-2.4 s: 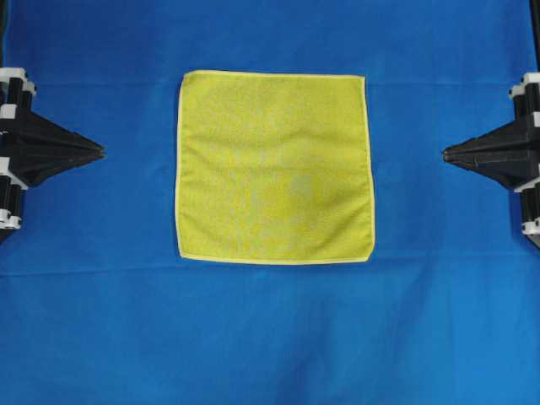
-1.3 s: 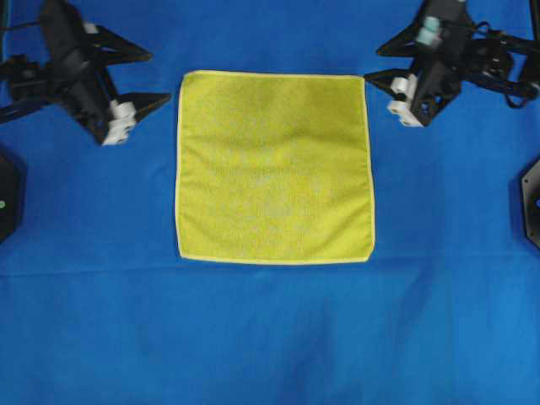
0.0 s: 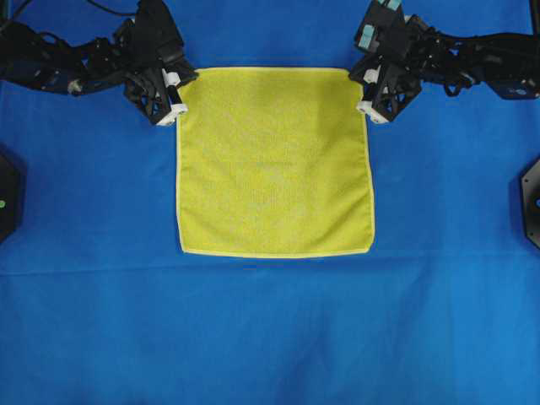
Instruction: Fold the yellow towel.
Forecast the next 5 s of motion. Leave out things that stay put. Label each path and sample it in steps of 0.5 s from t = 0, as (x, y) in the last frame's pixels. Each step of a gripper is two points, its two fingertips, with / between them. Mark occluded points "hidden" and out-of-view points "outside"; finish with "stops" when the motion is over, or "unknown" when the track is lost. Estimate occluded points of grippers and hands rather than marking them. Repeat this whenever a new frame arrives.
yellow towel: (274, 163) (275, 150) (275, 174) (276, 196) (277, 199) (276, 200) (276, 200) (276, 200) (274, 198) (276, 198) (293, 161)
robot's left gripper: (195, 64)/(198, 70) (200, 44)/(203, 50) (200, 115)/(201, 122) (203, 211)/(203, 218) (205, 212)/(204, 222) (206, 198)/(203, 239) (207, 146)/(206, 187) (201, 138)/(204, 176) (197, 142)/(200, 166) (200, 151)/(200, 158) (209, 134)/(210, 141)
robot's right gripper: (350, 78)/(357, 65) (355, 64)/(363, 50) (359, 114)/(364, 99) (364, 201)/(367, 185) (361, 210)/(364, 194) (357, 241)/(361, 196) (357, 172)/(369, 130) (355, 165)/(370, 128) (358, 167)/(370, 136) (364, 160)/(369, 146) (381, 127)/(387, 111)

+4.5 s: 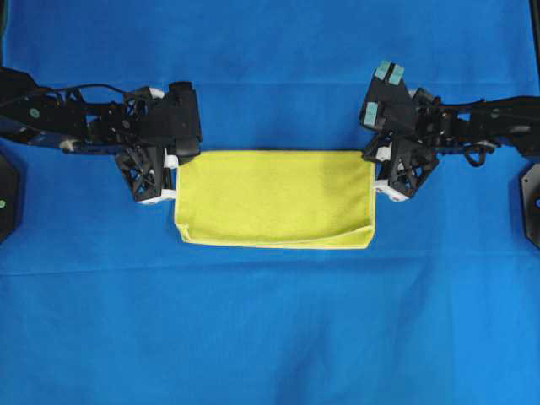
yellow towel: (276, 198) (293, 161) (295, 145) (309, 134) (330, 131) (352, 129) (366, 129) (341, 140) (323, 148) (317, 152) (306, 153)
robot's left gripper: (200, 151)/(200, 158) (209, 134)/(210, 141) (210, 131)/(210, 139) (246, 202)/(244, 211) (309, 229)/(307, 238) (326, 233)/(324, 242) (387, 246)/(385, 255) (326, 246)/(324, 254) (300, 245)/(299, 253) (288, 235)/(285, 251) (285, 207)/(277, 258)
robot's right gripper: (364, 160)/(369, 146) (381, 127)/(387, 111) (387, 116)/(394, 100) (366, 31)/(376, 16) outside outside (378, 13)/outside (329, 32)/(338, 18) (297, 41)/(304, 26) (294, 57)/(309, 29) (298, 51)/(319, 12)

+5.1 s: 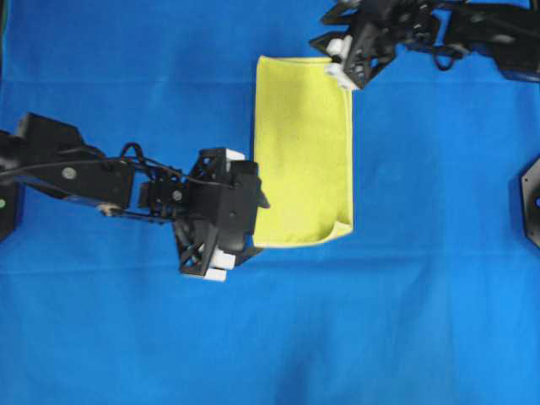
yellow towel: (303, 153) (303, 153) (303, 153) (303, 153) (303, 153) (303, 152) (304, 149) (305, 146) (307, 134) (308, 138) (308, 162)
robot's left gripper: (278, 205)/(269, 257) (237, 169)/(231, 224) (180, 131)/(178, 188) (193, 116)/(195, 171) (236, 50)/(251, 95) (250, 34)/(268, 71) (261, 39)/(272, 61) (265, 49)/(269, 55) (268, 30)/(272, 37) (273, 42)/(276, 50) (268, 132)/(269, 140)
robot's right gripper: (305, 49)/(327, 9) (374, 89)/(392, 41) (405, 125)/(418, 77) (395, 110)/(410, 62) (354, 69)/(377, 30) (328, 84)/(349, 50) (337, 75)/(359, 45) (343, 70)/(352, 58) (344, 49)/(354, 36) (349, 56)/(358, 43) (355, 123)/(362, 107)

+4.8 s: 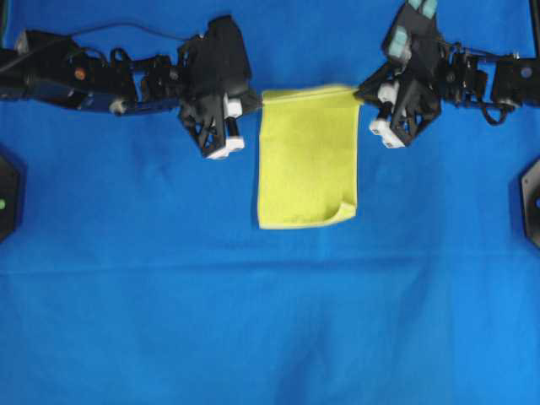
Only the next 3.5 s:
yellow towel: (308, 154) (307, 175) (306, 180) stops
robot's left gripper: (267, 91)/(269, 99) (268, 192)/(268, 200) (269, 219)/(269, 227) (275, 203)/(274, 233) (249, 181)/(247, 213) (176, 151)/(174, 187) (97, 149)/(93, 185) (84, 152)/(81, 187)
robot's right gripper: (354, 94)/(363, 79) (352, 166)/(357, 150) (349, 193)/(354, 177) (339, 217)/(349, 175) (356, 196)/(367, 151) (438, 165)/(444, 113) (471, 166)/(478, 118) (469, 167)/(476, 120)

